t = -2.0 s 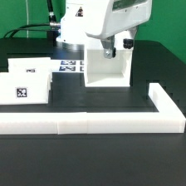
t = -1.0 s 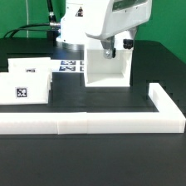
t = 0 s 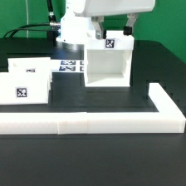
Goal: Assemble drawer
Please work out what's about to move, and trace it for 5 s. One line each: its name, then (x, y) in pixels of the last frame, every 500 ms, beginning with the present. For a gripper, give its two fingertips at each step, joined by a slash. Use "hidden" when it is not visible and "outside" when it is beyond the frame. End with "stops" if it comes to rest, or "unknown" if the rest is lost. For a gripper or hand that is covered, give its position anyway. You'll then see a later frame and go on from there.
white drawer housing: (108, 59) (108, 59) (108, 59) (108, 59) (108, 59) (108, 59) (106, 58) (106, 58) (109, 67) (113, 77) (114, 81)
gripper: (105, 40)/(126, 36) (100, 35)/(126, 33) (100, 35)/(126, 33) (104, 31)/(130, 32) (114, 37)/(139, 37) (116, 40)/(137, 40) (125, 41)/(128, 41) (126, 41)/(127, 41) (129, 46)/(130, 46) (135, 55)/(137, 55) (138, 59)/(140, 58)

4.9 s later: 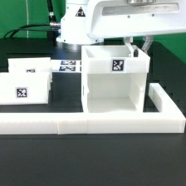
white drawer housing: (114, 81) (115, 78) (118, 75) (123, 73) (130, 72) (134, 75) (140, 79) (143, 83) (142, 84) stops
gripper: (138, 59)/(140, 58) (141, 58)/(143, 58) (147, 57)/(149, 57) (147, 57)/(148, 57) (147, 58)/(148, 58) (148, 62)/(149, 62) (157, 69)/(158, 69) (161, 71)/(162, 72) (159, 69)/(165, 73) (157, 67)/(170, 74) (145, 44)/(168, 46)

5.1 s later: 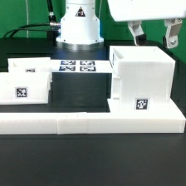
gripper: (144, 44)/(168, 45) (125, 42)/(161, 43) (113, 46)/(150, 44) (65, 47)/(101, 44) (60, 47)/(96, 44) (36, 56)/(69, 54) (32, 69)/(63, 66) (30, 75)/(61, 72) (29, 89)/(59, 87) (32, 90)/(57, 89) (43, 90)/(47, 90)

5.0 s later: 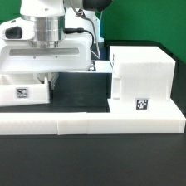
white drawer with knob: (22, 88) (24, 88) (34, 84) (39, 86) (53, 90) (58, 92) (68, 92) (81, 98) (83, 99) (86, 101) (87, 102)
gripper: (43, 90)/(47, 90) (44, 90)/(46, 90) (55, 85)/(57, 85) (55, 86)/(57, 85) (62, 86)/(63, 86) (62, 87)/(63, 86) (67, 87)/(68, 86) (79, 91)/(79, 90) (78, 92)/(78, 91) (81, 94)/(81, 93) (82, 95)/(82, 95)

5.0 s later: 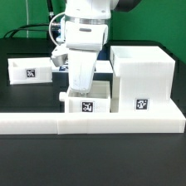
white drawer with knob: (87, 102) (88, 102) (90, 102) (91, 102) (92, 103) (93, 103) (95, 102) (96, 103) stops
gripper: (82, 95)/(82, 95) (82, 96)/(82, 95) (83, 96)/(83, 95) (82, 96)/(82, 96) (85, 96)/(85, 95) (85, 96)/(85, 96) (87, 97)/(87, 96) stops

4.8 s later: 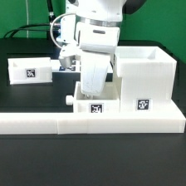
white drawer with knob: (96, 103) (95, 103) (96, 103) (95, 103) (94, 103) (94, 103) (83, 103) (68, 103) (62, 103) stops
gripper: (88, 98)/(88, 97) (87, 98)/(87, 97) (88, 98)/(88, 97) (89, 97)/(89, 96) (86, 97)/(86, 96) (87, 97)/(87, 96) (85, 97)/(86, 96) (59, 96)/(60, 95) (59, 99)/(62, 90) (56, 96)/(61, 83) (54, 97)/(59, 85)

